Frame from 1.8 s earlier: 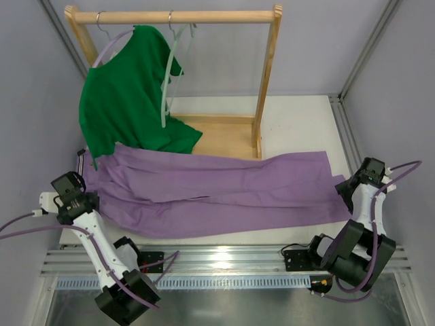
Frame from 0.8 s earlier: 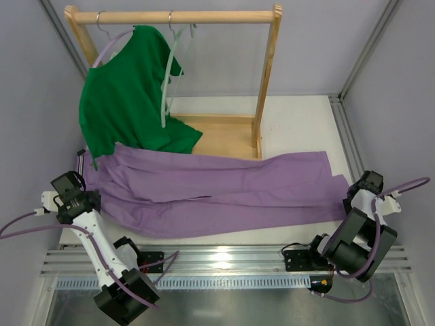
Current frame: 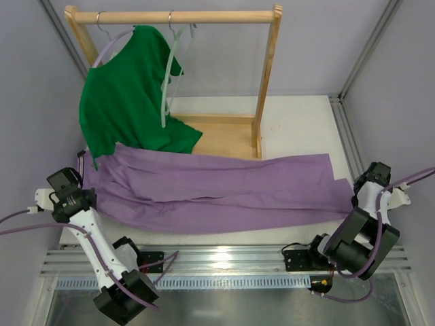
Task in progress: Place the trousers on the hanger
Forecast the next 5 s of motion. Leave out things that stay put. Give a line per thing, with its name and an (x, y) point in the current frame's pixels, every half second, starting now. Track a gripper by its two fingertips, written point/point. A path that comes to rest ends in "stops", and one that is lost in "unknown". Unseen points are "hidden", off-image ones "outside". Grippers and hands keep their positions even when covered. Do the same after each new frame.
purple trousers: (209, 191) (206, 188) (201, 192) (200, 194) (198, 195) (200, 194) (203, 192) stops
robot's left gripper: (91, 202)/(91, 202) (72, 206)/(72, 205) (52, 208)/(52, 208) (57, 208)/(57, 207) (62, 193)/(62, 192) (67, 185)/(67, 185) (69, 172)/(69, 172) (76, 168)/(78, 162) (86, 183)/(90, 172) (97, 190)/(98, 190) (99, 189)/(99, 189)
robot's right gripper: (361, 216)/(361, 216) (382, 202)/(382, 202) (387, 213)/(387, 213) (376, 201)/(376, 201) (350, 184)/(350, 184) (348, 180)/(348, 180) (347, 164)/(347, 164) (336, 156)/(336, 156) (332, 156)/(332, 156) (338, 162)/(338, 162) (346, 166)/(346, 166)

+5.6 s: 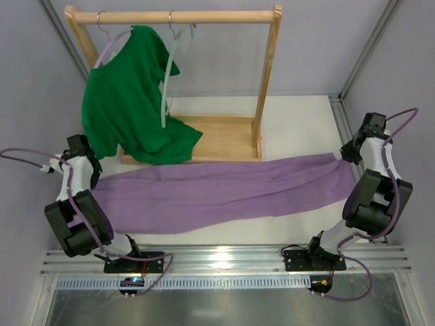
robot's left gripper: (91, 187)/(91, 187) (81, 181)/(81, 181) (92, 190)/(95, 180) (102, 190)/(102, 190) (90, 181)/(90, 181) (82, 180)/(83, 180) (87, 180)/(87, 180) (79, 182)/(87, 167) (92, 201)/(101, 185) (92, 207)/(101, 191) (91, 209)/(100, 192)
robot's right gripper: (344, 159)/(344, 159) (354, 148)/(354, 148) (348, 149)/(348, 149) (348, 149)/(348, 149) (348, 149)/(348, 149) (345, 148)/(345, 148) (335, 156)/(335, 156) (331, 148)/(339, 158) (333, 190)/(338, 197) (345, 194)/(348, 201) (345, 189)/(348, 197)

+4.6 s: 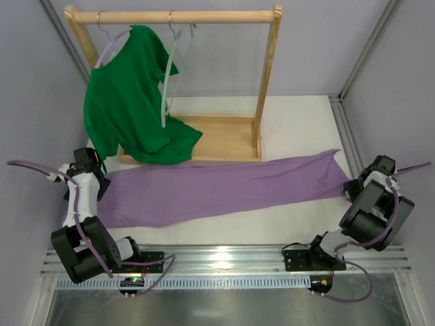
purple trousers: (202, 191) (202, 191) (202, 191) (203, 192) (204, 192) (204, 192) (205, 193) (206, 193) (208, 197) stops
robot's left gripper: (92, 209)/(101, 193) (91, 210)/(100, 193) (90, 212)/(98, 195) (94, 218)/(103, 200) (85, 225)/(94, 205) (93, 218)/(97, 207) (97, 213)/(97, 213) (88, 213)/(88, 213) (84, 212)/(84, 212) (76, 212)/(78, 209) (85, 223)/(91, 214)
robot's right gripper: (345, 192)/(348, 199) (345, 190)/(348, 197) (341, 192)/(344, 198) (347, 195)/(347, 195) (349, 196)/(349, 196) (349, 196)/(349, 196) (349, 196)/(349, 196) (353, 198)/(353, 198) (358, 203)/(358, 203) stops

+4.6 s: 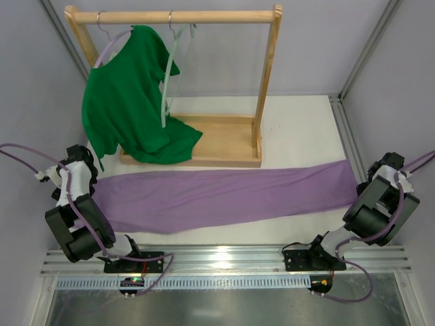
robot's left gripper: (75, 216)/(81, 207) (87, 222)/(91, 216) (90, 219)/(90, 219) (84, 221)/(84, 221) (76, 215)/(80, 209) (88, 197)/(97, 181) (99, 196)/(108, 181) (105, 189)/(105, 189) (104, 187)/(104, 187) stops
robot's right gripper: (361, 203)/(361, 203) (361, 202)/(361, 202) (361, 201)/(361, 201) (362, 206)/(362, 206) (362, 206)/(363, 208) (354, 171)/(359, 179) (272, 153)/(281, 155) (226, 172)/(231, 169) (219, 176)/(223, 171) (220, 184)/(223, 180) (221, 183)/(222, 182)

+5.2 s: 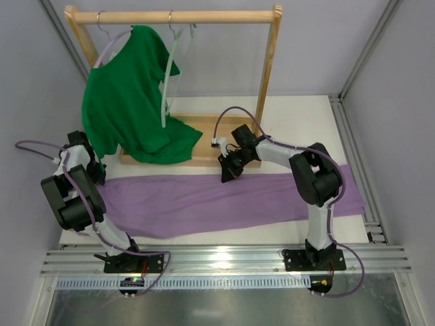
robot's left gripper: (102, 184)/(102, 184) (100, 183)/(100, 183) (102, 184)/(102, 184) (102, 184)/(102, 184) (101, 186)/(101, 186) (95, 186)/(95, 186) (92, 187)/(93, 187) (85, 182)/(94, 166) (92, 178)/(105, 157) (114, 182)/(129, 162) (111, 204)/(121, 182)
robot's right gripper: (223, 181)/(223, 181) (222, 178)/(224, 176) (223, 182)/(226, 178) (224, 185)/(227, 182) (226, 181)/(226, 181) (227, 173)/(227, 173) (227, 169)/(229, 168) (229, 156)/(240, 152) (243, 163)/(261, 164) (288, 173)/(295, 177) (313, 187)/(317, 194)

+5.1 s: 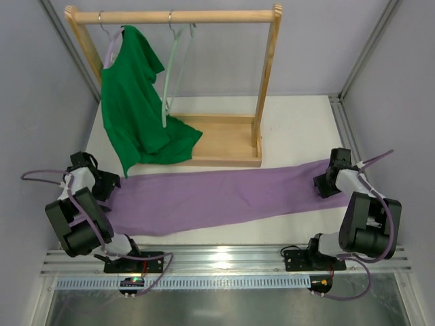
purple trousers: (205, 199) (208, 200) (206, 197) (205, 197) (205, 197) (206, 197) (208, 200) (201, 201) (190, 200) (185, 201) (183, 203)
robot's left gripper: (111, 209)/(119, 187) (112, 206)/(120, 186) (107, 182)/(116, 160) (103, 168)/(113, 145) (122, 158)/(137, 138) (118, 157)/(134, 137) (118, 164)/(133, 144) (107, 146)/(123, 127) (124, 146)/(143, 132) (118, 165)/(141, 153) (138, 169)/(160, 162)
robot's right gripper: (317, 187)/(321, 195) (329, 197)/(333, 206) (325, 174)/(333, 187) (352, 190)/(357, 211) (349, 193)/(354, 213) (356, 206)/(357, 209) (369, 212)/(369, 212) (335, 174)/(335, 174) (263, 193)/(263, 193) (242, 208)/(242, 208) (239, 213)/(239, 213)

